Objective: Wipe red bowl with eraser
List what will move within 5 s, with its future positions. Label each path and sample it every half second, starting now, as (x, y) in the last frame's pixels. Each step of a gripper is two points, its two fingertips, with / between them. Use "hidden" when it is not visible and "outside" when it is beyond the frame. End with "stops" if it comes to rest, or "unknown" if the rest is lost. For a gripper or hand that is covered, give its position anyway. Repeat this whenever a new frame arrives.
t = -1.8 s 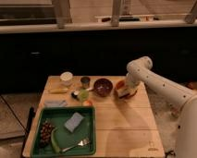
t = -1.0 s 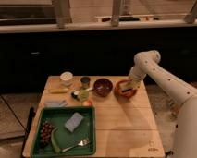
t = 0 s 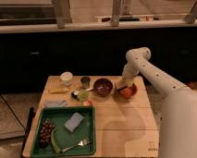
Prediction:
whiteboard eraser: (121, 86) (127, 89) (128, 85) (125, 85) (123, 87) (128, 89) (129, 84) (125, 84) (124, 86) (128, 84) (127, 83)
robot's right gripper: (123, 81)/(123, 80) (130, 84)/(129, 83) (132, 82)/(132, 81) (128, 79)/(127, 78) (125, 84)/(124, 83) (131, 85)/(130, 84) (133, 80)/(132, 79) (127, 79)/(127, 78) (126, 83)/(125, 82) (134, 82)/(134, 81) (130, 78)/(130, 77)

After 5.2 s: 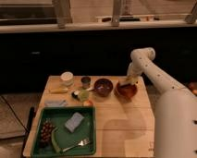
whiteboard eraser: (125, 82) (124, 87) (130, 86) (129, 84) (128, 85) stops
robot's right gripper: (128, 78)/(127, 77) (127, 82)/(126, 82) (133, 82)/(133, 81) (132, 80)/(132, 79) (131, 81)/(130, 80) stops

